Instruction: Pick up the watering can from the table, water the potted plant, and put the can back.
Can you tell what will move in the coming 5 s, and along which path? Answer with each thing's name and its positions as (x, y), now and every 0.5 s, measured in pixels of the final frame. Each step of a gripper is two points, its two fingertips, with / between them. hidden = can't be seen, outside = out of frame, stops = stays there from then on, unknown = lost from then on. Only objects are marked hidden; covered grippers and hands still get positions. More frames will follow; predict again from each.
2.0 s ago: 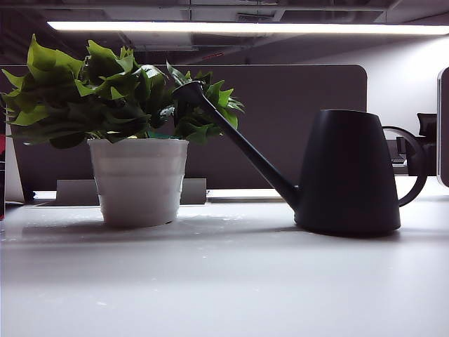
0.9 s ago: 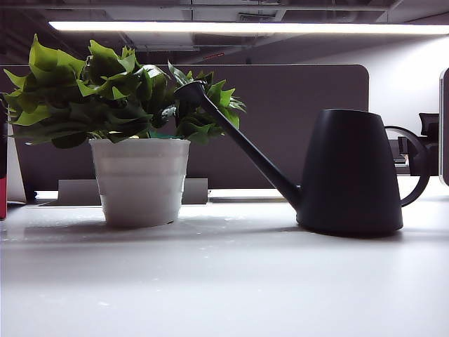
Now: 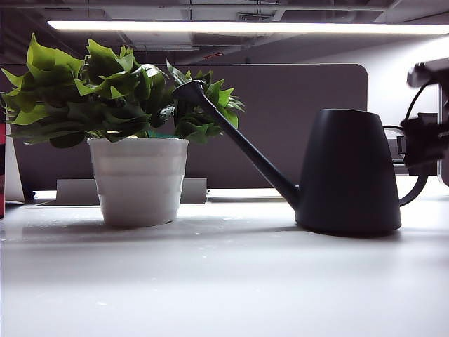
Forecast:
black watering can: (335, 169) (335, 169) (338, 166) (343, 141) (340, 32) (336, 47) (330, 62) (321, 58) (318, 56) (317, 55) (307, 44)
robot's left gripper: outside outside outside outside outside outside (87, 4)/(87, 4) (83, 9)/(83, 9) (82, 11)/(82, 11) (74, 15)/(74, 15) (74, 15)/(74, 15)
robot's right gripper: (404, 157)/outside (391, 170)/(439, 157) (406, 152)/(409, 152) (410, 122)/(413, 121) outside outside (367, 1)/outside outside outside stops

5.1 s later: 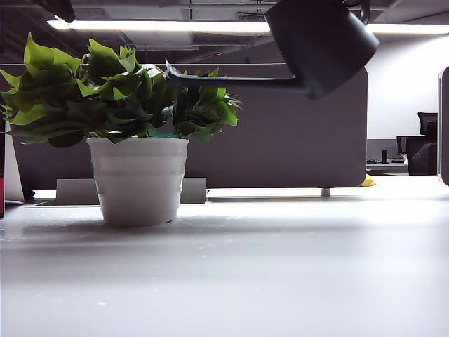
black watering can: (304, 42) (309, 4) (310, 1) hidden (340, 83) (346, 135) (360, 159) (356, 167) stops
robot's left gripper: (74, 14)/(74, 14) outside outside outside outside outside outside outside outside outside outside
robot's right gripper: outside outside outside outside (412, 85)/(415, 85) (422, 126)/(425, 126) (432, 160)/(436, 160) (435, 165)/(438, 165) (416, 155)/(445, 158) (429, 155)/outside outside

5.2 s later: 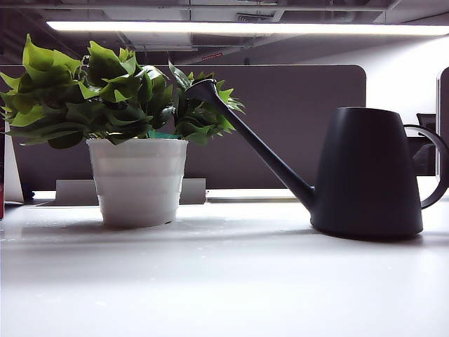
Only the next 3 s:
robot's left gripper: outside outside (32, 132)/(32, 132) (31, 142)/(31, 141) (7, 138)/(7, 138) outside outside

